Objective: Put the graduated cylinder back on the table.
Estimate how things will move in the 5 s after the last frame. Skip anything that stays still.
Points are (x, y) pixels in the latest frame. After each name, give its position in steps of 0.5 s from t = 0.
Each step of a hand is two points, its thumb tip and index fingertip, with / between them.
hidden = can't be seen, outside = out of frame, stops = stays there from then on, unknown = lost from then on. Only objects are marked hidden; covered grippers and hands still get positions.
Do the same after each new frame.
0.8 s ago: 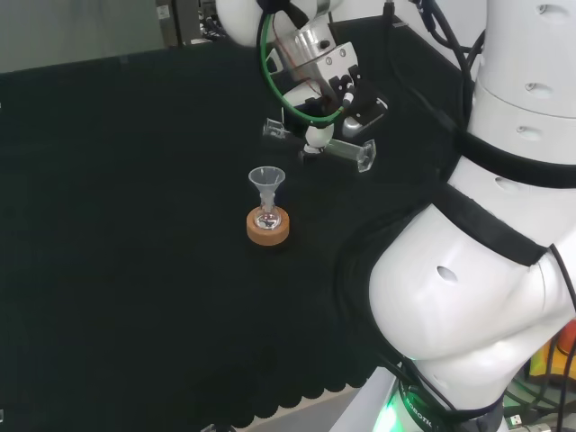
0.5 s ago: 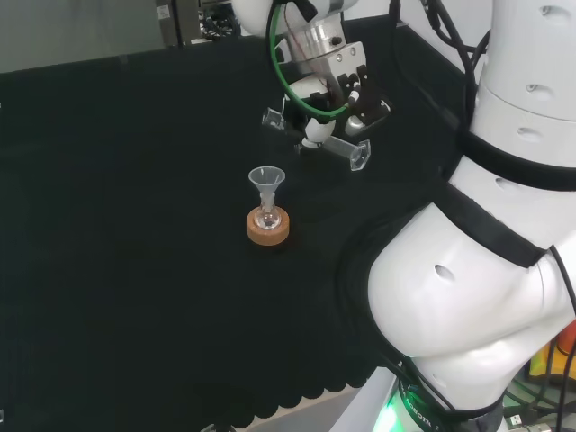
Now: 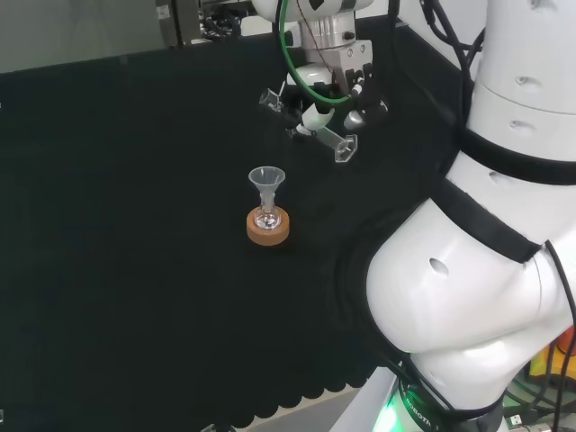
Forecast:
clear graduated cylinder: (311, 126) (293, 118) (279, 110) (272, 105) (267, 106) (263, 108) (259, 111) (258, 114) (260, 116) (264, 115) (266, 115)
robot hand: (290, 133)/(284, 117) (273, 122)/(267, 106) (262, 111)/(256, 96) (257, 105)/(254, 92) (253, 106)/(251, 93) (250, 108)/(248, 94) (247, 111)/(246, 97) (246, 114)/(246, 100) (247, 112)/(246, 97) (250, 105)/(245, 85) (252, 101)/(245, 78)

